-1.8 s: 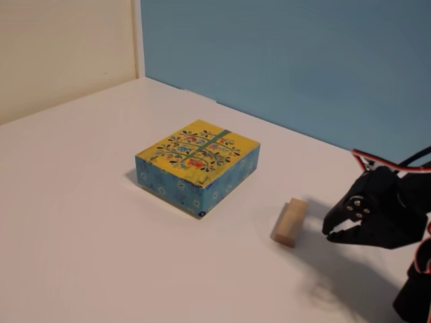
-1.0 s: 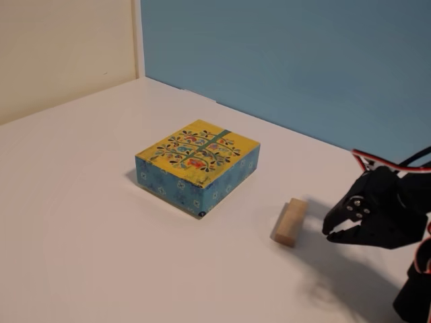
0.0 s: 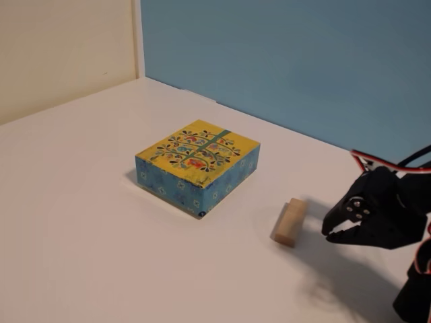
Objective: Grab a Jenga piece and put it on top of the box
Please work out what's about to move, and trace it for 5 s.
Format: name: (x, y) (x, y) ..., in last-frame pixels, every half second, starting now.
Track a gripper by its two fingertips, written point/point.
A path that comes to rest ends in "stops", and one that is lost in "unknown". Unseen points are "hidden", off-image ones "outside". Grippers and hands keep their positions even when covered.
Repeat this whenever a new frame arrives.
gripper: (328, 239)/(328, 239) (328, 239)/(328, 239) (329, 238)/(328, 238) (327, 225)/(327, 225) (319, 207)/(319, 206) (320, 197)/(320, 197) (318, 199)/(317, 198) (310, 196)/(309, 195) (307, 200)/(307, 200) (303, 208)/(303, 208) (299, 213)/(288, 206)

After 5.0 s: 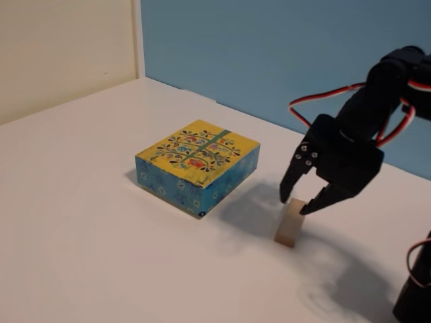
wooden Jenga block: (292, 223) (292, 223) (292, 223) (292, 223) (292, 223) (292, 223) (292, 223) (292, 223) (294, 224) (298, 223) (302, 222)
gripper: (299, 213)/(288, 206) (300, 212)/(274, 193) (307, 222)/(281, 205) (309, 232)/(282, 216) (302, 239)/(276, 223) (297, 239)/(271, 223) (302, 240)/(277, 224) (305, 244)/(281, 229) (308, 249)/(284, 234) (300, 247)/(280, 233) (298, 244)/(285, 235)

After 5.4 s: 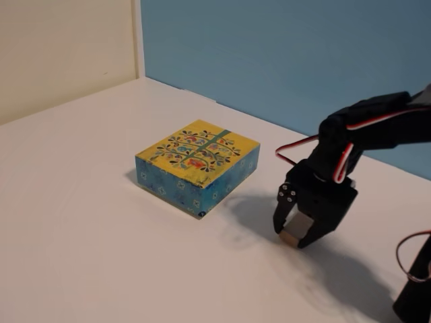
wooden Jenga block: (301, 223) (301, 223) (301, 223) (301, 223) (301, 224) (302, 225) (305, 226) (297, 215) (275, 187) (253, 158) (233, 144)
gripper: (296, 246)/(284, 237) (296, 245)/(284, 236) (296, 246)/(275, 231) (297, 242)/(271, 222) (308, 239)/(283, 220) (317, 235)/(293, 217) (318, 235)/(305, 225) (316, 235)/(304, 227) (290, 201)/(277, 193) (261, 165)/(249, 156) (237, 139)/(227, 128)

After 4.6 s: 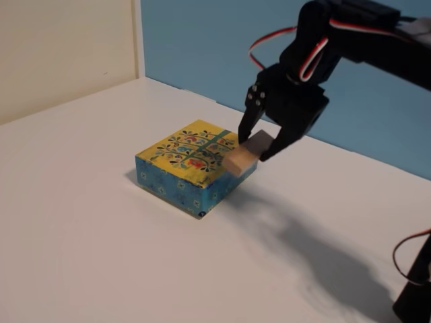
wooden Jenga block: (249, 153) (229, 142) (214, 145) (203, 150) (201, 144) (203, 154) (199, 161) stops
gripper: (258, 159)/(246, 149) (233, 140)/(222, 130) (224, 156)/(214, 147) (212, 154)/(201, 144) (210, 147)/(200, 137) (214, 154)/(203, 143) (217, 155)/(197, 139) (249, 141)/(249, 140) (287, 142)/(287, 142) (313, 177)/(313, 177) (322, 212)/(322, 212)

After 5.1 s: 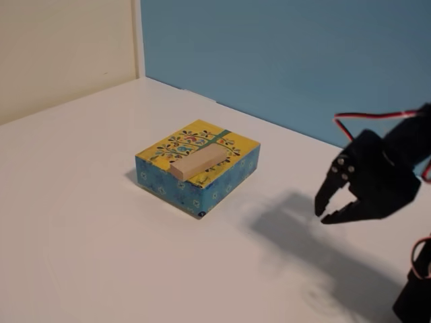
gripper: (321, 218)/(321, 218) (319, 230)/(319, 230) (324, 238)/(324, 238) stops

